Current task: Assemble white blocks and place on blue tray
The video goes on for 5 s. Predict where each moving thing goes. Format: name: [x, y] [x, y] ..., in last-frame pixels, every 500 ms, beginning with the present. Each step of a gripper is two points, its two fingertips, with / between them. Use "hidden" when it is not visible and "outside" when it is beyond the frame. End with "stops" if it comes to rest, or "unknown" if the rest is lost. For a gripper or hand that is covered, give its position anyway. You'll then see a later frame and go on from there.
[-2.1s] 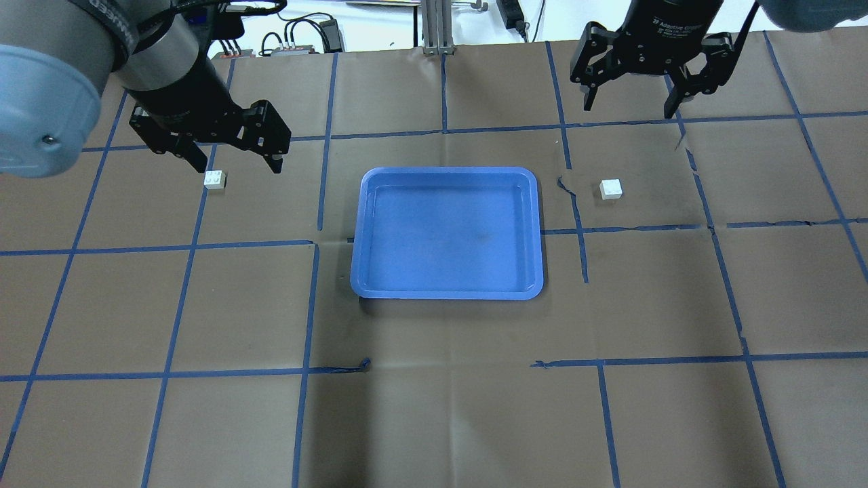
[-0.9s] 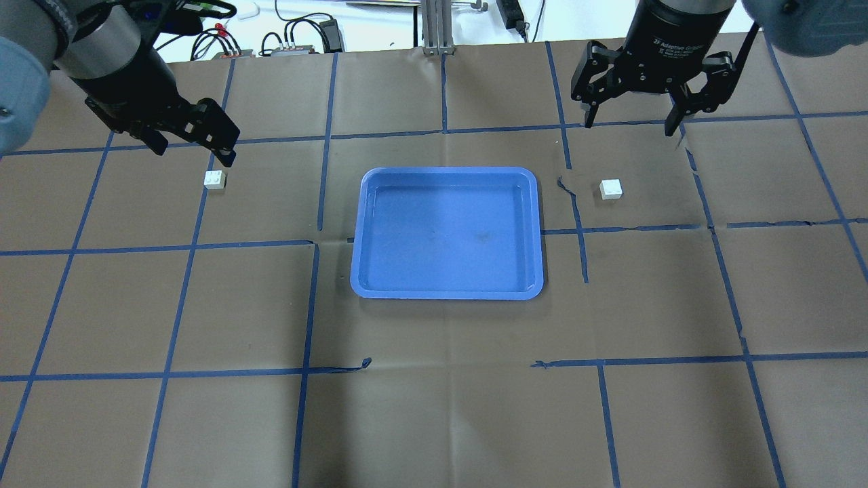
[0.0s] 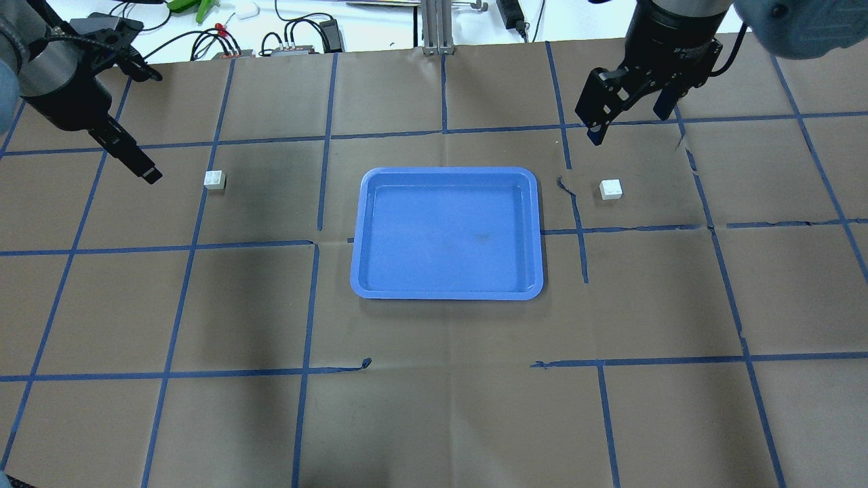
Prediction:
white block: [214, 180] [214, 180] [214, 180] [214, 180] [214, 180] [214, 180] [214, 178] [256, 175] [311, 175] [392, 199] [432, 228]
robot's left gripper: [125, 146]/[156, 178] [141, 148]/[146, 188] [174, 141]/[173, 182] [204, 146]/[205, 184] [208, 159]/[209, 195] [212, 168]/[212, 199] [212, 174]/[212, 189] [230, 163]/[229, 178] [310, 170]/[306, 186] [390, 195]/[388, 211] [428, 222]/[427, 238]
robot's right gripper: [596, 140]/[656, 117] [643, 141]/[673, 97] [681, 135]/[679, 87] [680, 141]/[662, 97] [659, 152]/[641, 110] [640, 173]/[627, 132] [621, 186]/[613, 147] [617, 199]/[609, 159] [621, 209]/[610, 169] [618, 219]/[606, 179] [617, 212]/[607, 178]

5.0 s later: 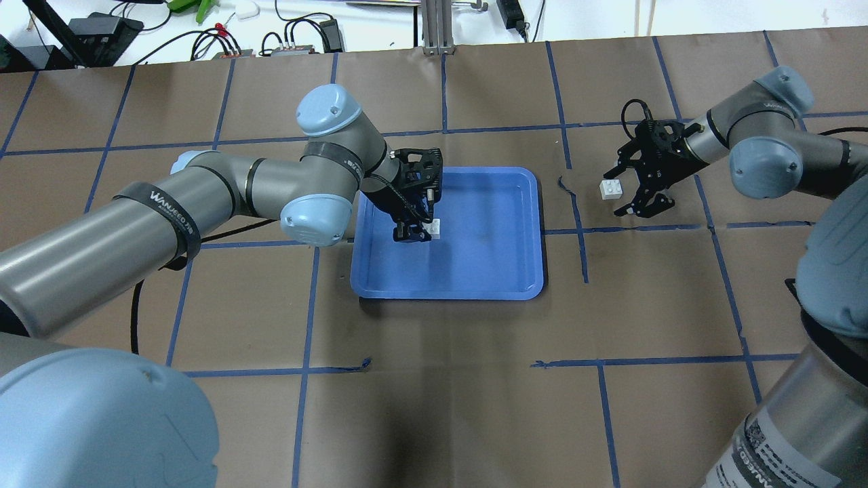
white block: [610, 190] [610, 190] [612, 183] [617, 160] [589, 166] [534, 192] [494, 211] [469, 224] [461, 231] stops
robot's left gripper: [426, 222]/[426, 238] [435, 227]/[434, 243] [431, 216]/[431, 248] [408, 200]/[409, 241] [359, 194]/[364, 239] [297, 174]/[322, 217] [246, 167]/[297, 199] [232, 171]/[296, 188] stops
robot's right gripper: [617, 212]/[607, 178] [614, 204]/[608, 179] [614, 194]/[610, 178] [621, 168]/[618, 152] [600, 171]/[597, 154] [533, 201]/[531, 183] [482, 228]/[484, 210] [463, 235]/[464, 218] [460, 241]/[460, 224] stops

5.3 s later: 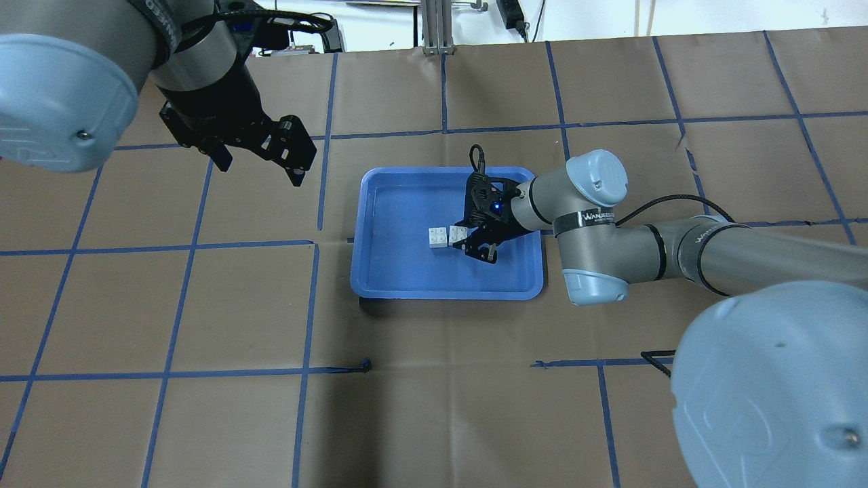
robot's right gripper: [457, 245]/[458, 228] [452, 249]/[453, 232] [452, 250]/[453, 234] [451, 252]/[453, 233] [453, 257]/[457, 214] [453, 237]/[462, 195] [472, 227]/[488, 187] [507, 205]/[537, 171] [558, 188]/[607, 171] [589, 146]/[649, 136] [600, 119]/[672, 116]

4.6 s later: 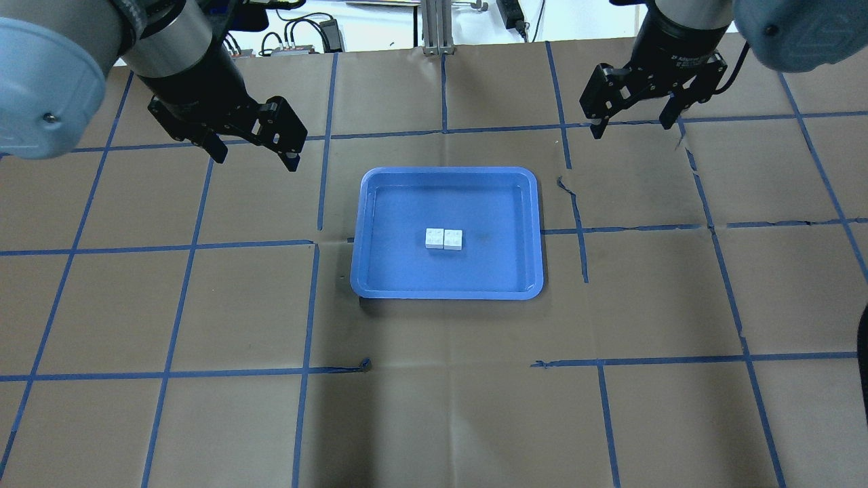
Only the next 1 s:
robot's right gripper: [596, 135]/[660, 126] [593, 119]/[666, 116] [591, 112]/[663, 108]

